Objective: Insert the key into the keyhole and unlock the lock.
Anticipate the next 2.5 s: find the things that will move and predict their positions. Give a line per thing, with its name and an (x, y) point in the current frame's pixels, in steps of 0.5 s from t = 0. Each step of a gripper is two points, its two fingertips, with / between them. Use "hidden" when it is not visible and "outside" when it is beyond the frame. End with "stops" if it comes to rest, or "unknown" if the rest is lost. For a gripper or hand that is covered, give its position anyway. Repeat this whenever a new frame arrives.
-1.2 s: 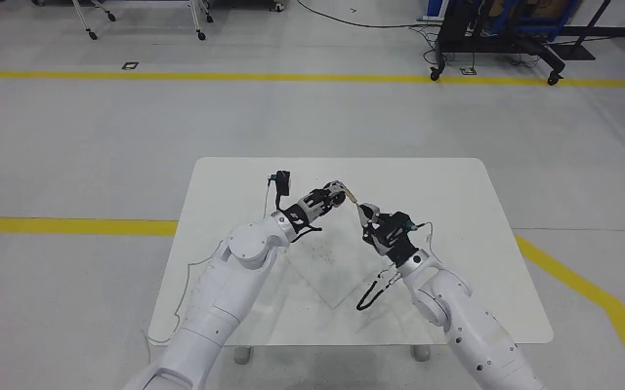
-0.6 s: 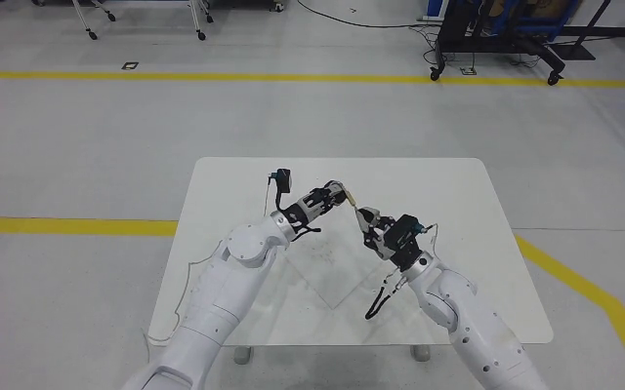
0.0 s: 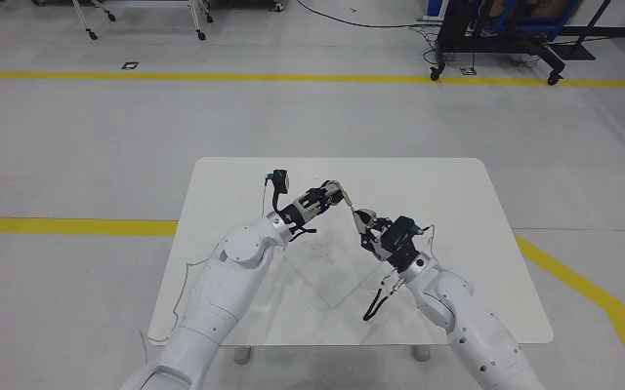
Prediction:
brass padlock: (345, 195) (341, 195) (333, 220) (332, 237) (335, 242) (337, 242)
small silver key: (353, 209) (348, 209) (335, 233) (331, 249) stops
robot's left gripper: (340, 183)/(340, 182) (337, 183)/(337, 182) (329, 206)/(330, 206) (326, 234)/(327, 234) (317, 235)/(344, 238) (284, 189)/(309, 186)
robot's right gripper: (353, 212)/(354, 212) (339, 235)/(373, 201) (354, 234)/(398, 195) stops

